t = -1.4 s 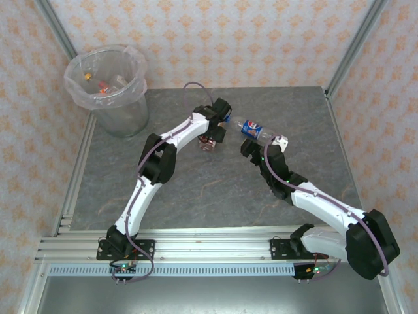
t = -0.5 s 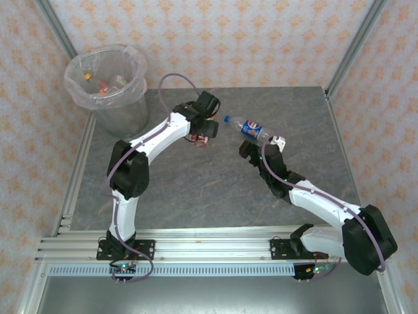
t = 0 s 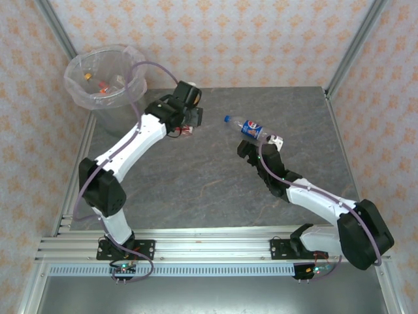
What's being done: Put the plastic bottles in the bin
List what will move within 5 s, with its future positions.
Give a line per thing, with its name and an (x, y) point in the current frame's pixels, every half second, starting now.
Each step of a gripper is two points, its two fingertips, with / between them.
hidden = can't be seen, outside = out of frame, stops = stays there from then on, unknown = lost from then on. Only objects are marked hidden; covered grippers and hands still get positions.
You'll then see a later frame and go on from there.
orange drink bottle with red label: (187, 110) (162, 91) (136, 72) (110, 53) (112, 53) (121, 68) stops
robot's left gripper: (180, 113)/(196, 115) (149, 98)/(166, 97) (115, 69)/(132, 64) (103, 61)/(119, 54) (107, 61)/(121, 54) (112, 65)/(132, 54) (111, 57)/(132, 45) (111, 61)/(133, 49) (127, 68)/(149, 58) (135, 93)/(155, 82) (126, 101)/(146, 88)
robot's right gripper: (245, 143)/(264, 152) (241, 142)/(260, 151) (240, 141)/(258, 150) (243, 139)/(261, 148) (245, 138)/(264, 147) (244, 138)/(265, 144) (244, 139)/(265, 145) (245, 135)/(267, 138) (255, 136)/(276, 131) (257, 142)/(273, 130) (257, 142)/(271, 129)

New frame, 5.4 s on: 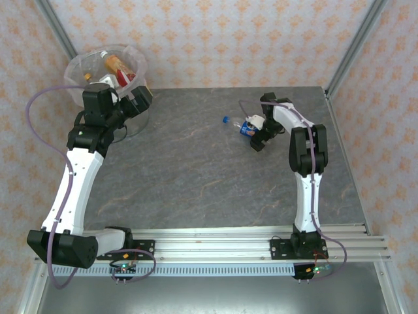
clear Pepsi bottle with blue cap: (249, 130) (248, 129) (246, 124) (244, 122) (235, 117) (213, 122) (206, 123) (206, 122) (205, 123) (204, 122) (198, 120)
robot's left gripper: (125, 105)/(146, 92) (125, 107)/(146, 95) (134, 114)/(152, 101) (152, 119)/(170, 109) (184, 119)/(200, 116) (200, 113)/(214, 111) (204, 107)/(218, 104) (207, 107)/(217, 105) (208, 108)/(217, 107) (205, 108)/(214, 107) (197, 106)/(207, 104)
robot's right gripper: (257, 148)/(269, 136) (258, 145)/(266, 138) (253, 143)/(262, 136) (242, 143)/(253, 140) (224, 139)/(234, 137) (203, 145)/(211, 142) (197, 147)/(205, 144) (197, 147)/(205, 143) (197, 149)/(208, 144) (198, 151)/(214, 144) (205, 156)/(222, 146)

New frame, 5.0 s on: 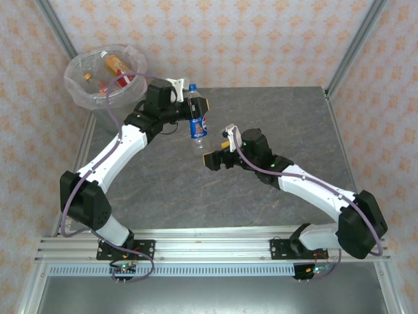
clear Pepsi bottle with blue cap: (198, 120) (185, 117) (158, 100) (132, 82) (97, 62) (90, 54) (97, 64) (101, 73) (101, 76) stops
robot's left gripper: (197, 106)/(207, 104) (182, 103)/(194, 102) (155, 89)/(169, 87) (119, 62)/(135, 59) (76, 40)/(94, 35) (68, 27)/(84, 20) (82, 52)/(95, 47) (77, 58)/(96, 49) (78, 48)/(101, 34) (84, 55)/(109, 42) (98, 98)/(124, 88)
robot's right gripper: (205, 156)/(222, 146) (212, 147)/(231, 139) (215, 141)/(236, 135) (215, 138)/(237, 133) (217, 137)/(239, 132) (218, 137)/(240, 133) (219, 138)/(241, 135) (218, 142)/(240, 138) (219, 142)/(241, 139) (226, 137)/(249, 136) (244, 126)/(268, 129)

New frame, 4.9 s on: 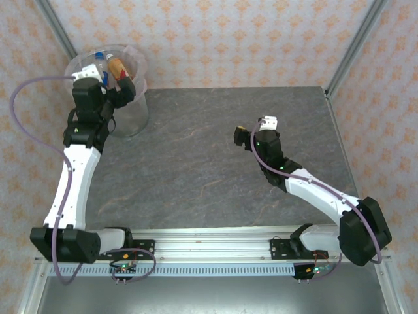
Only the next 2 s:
robot's left gripper: (99, 91)/(125, 80) (98, 130)/(123, 119) (103, 158)/(126, 148) (121, 151)/(144, 146) (120, 150)/(143, 145)
robot's right gripper: (241, 128)/(265, 130) (271, 129)/(294, 137) (295, 139)/(317, 150) (283, 144)/(306, 149) (283, 150)/(305, 155)

